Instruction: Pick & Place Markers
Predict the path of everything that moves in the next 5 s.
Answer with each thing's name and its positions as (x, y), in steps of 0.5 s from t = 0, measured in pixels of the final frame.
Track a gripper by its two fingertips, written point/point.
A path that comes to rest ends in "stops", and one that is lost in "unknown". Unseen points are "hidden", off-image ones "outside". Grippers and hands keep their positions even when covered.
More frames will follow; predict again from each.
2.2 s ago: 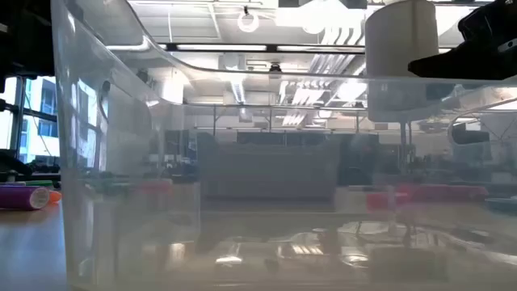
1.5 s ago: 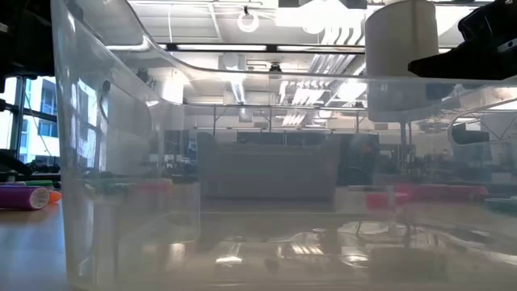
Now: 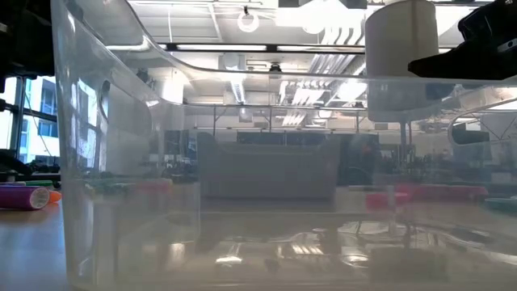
robot's left gripper: (85, 20)/(85, 20) (85, 20)/(85, 20) (132, 23)/(132, 23) (162, 0)/(162, 0) (169, 58)/(180, 49) (106, 112)/(134, 112) (87, 141)/(111, 144) (67, 167)/(93, 168) (63, 178)/(89, 179) (71, 179)/(80, 179) (73, 178)/(77, 178)

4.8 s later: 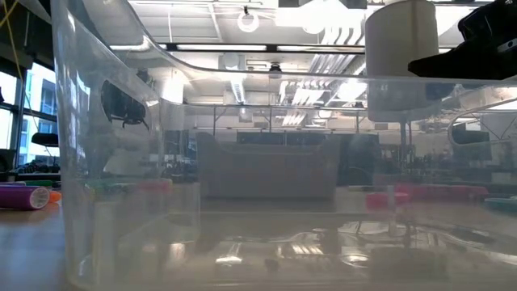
gray pen: (94, 185) (90, 173) (101, 129) (175, 126) (250, 122) (254, 143) hidden hidden hidden hidden hidden
robot's left gripper: (74, 179)/(75, 179) (78, 166)/(81, 166) (130, 115)/(132, 114) (210, 64)/(211, 63) (262, 101)/(263, 100) (260, 125)/(261, 123) (259, 103)/(262, 100) (250, 47)/(251, 44) (194, 40)/(194, 40) (164, 57)/(164, 57) (129, 54)/(129, 54)
robot's right gripper: (411, 67)/(411, 67) (411, 67)/(411, 67) (411, 67)/(411, 67) (411, 67)/(411, 67) (411, 67)/(411, 67) (411, 67)/(411, 67) (411, 67)/(411, 67) (411, 67)/(411, 67) (411, 64)/(411, 64) (407, 48)/(407, 48) (362, 65)/(362, 65)

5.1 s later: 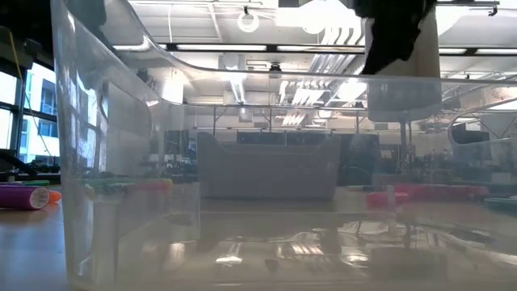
red marker: (441, 193) (441, 193) (442, 193) (443, 193) (373, 129) (286, 49) (260, 126) hidden hidden hidden hidden
orange highlighter: (74, 196) (74, 196) (74, 196) (74, 196) (74, 196) (74, 196) (74, 196) (74, 196) (74, 196) (74, 196) (81, 182)
robot's left gripper: (124, 45)/(124, 45) (111, 28)/(111, 28) (110, 26)/(110, 26) (110, 26)/(110, 26) (110, 27)/(110, 27) (110, 27)/(110, 27) (110, 27)/(110, 27) (111, 44)/(105, 29) (118, 65)/(112, 55) (70, 134)/(52, 129) (40, 184)/(15, 187)
robot's right gripper: (363, 79)/(363, 79) (410, 148)/(408, 146) (440, 194)/(435, 190) (439, 201)/(437, 199) (388, 122)/(390, 123) (277, 49)/(279, 50) (248, 143)/(250, 143) (252, 113)/(257, 115) (321, 63)/(321, 63) (364, 16)/(364, 16) (373, 9)/(373, 9)

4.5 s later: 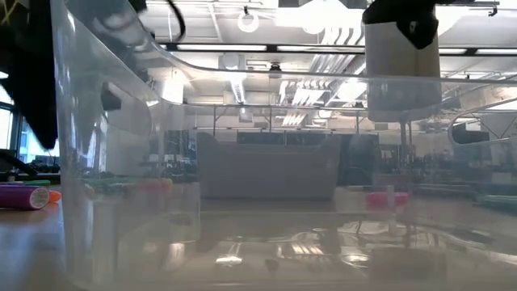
orange highlighter: (74, 196) (81, 182) (87, 169) (156, 94) (254, 3) (297, 55) (314, 226) (315, 230) stops
robot's left gripper: (70, 134)/(52, 129) (40, 184)/(15, 187) (39, 180)/(35, 181) (164, 57)/(163, 55) outside (292, 25)/outside (291, 12)/outside (294, 45)/(294, 44) (258, 45)/(258, 45) (176, 72)/(176, 72) (132, 76)/(132, 76)
robot's right gripper: (364, 16)/(364, 16) (373, 9)/(373, 9) (380, 20)/(380, 20) (430, 67)/(430, 67) (471, 52)/(471, 52) outside outside outside outside outside outside

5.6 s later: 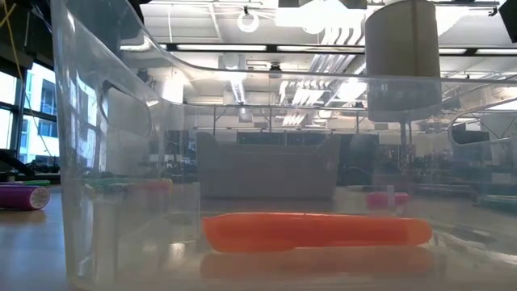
olive green marker: hidden hidden hidden hidden (497, 49) (317, 54) (286, 108) hidden hidden hidden hidden
robot's left gripper: (134, 72)/(134, 72) (136, 70)/(136, 70) (142, 64)/(142, 64) (140, 63)/(140, 63) (138, 62)/(138, 62) (144, 69)/(144, 61) (149, 75)/(150, 60) (153, 82)/(159, 69) (139, 110)/(151, 97) (125, 102)/(130, 96) (86, 129)/(74, 128)
robot's right gripper: outside outside outside outside outside (334, 66)/(334, 68) (281, 122)/(281, 122) (300, 96)/(300, 98) (401, 55)/(401, 55) (456, 91)/(456, 91) (424, 64)/(424, 64)

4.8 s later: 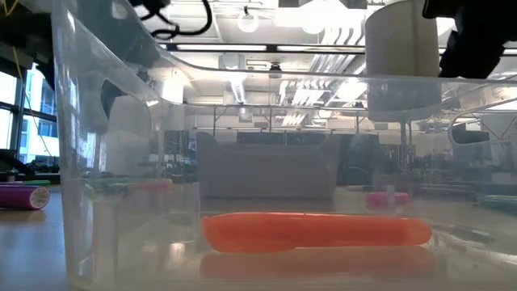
yellow highlighter: (90, 192) (90, 192) (90, 192) (79, 190) (83, 170) (162, 47) (254, 33) (286, 146) (287, 209) stops
robot's left gripper: (98, 116)/(87, 113) (80, 155)/(69, 156) (86, 171)/(74, 173) (78, 180)/(67, 181) (82, 167)/(79, 167) (172, 30)/(171, 26) outside (283, 1)/outside (312, 13)/outside outside (217, 57)/(217, 57)
robot's right gripper: (441, 78)/(441, 78) (407, 54)/(407, 55) (389, 53)/(389, 53) (387, 52)/(387, 52) (390, 52)/(391, 52) (402, 52)/(402, 52) (408, 51)/(408, 51) (415, 63)/(415, 63) (413, 66)/(413, 66) (410, 63)/(410, 64) (393, 64)/(393, 64)

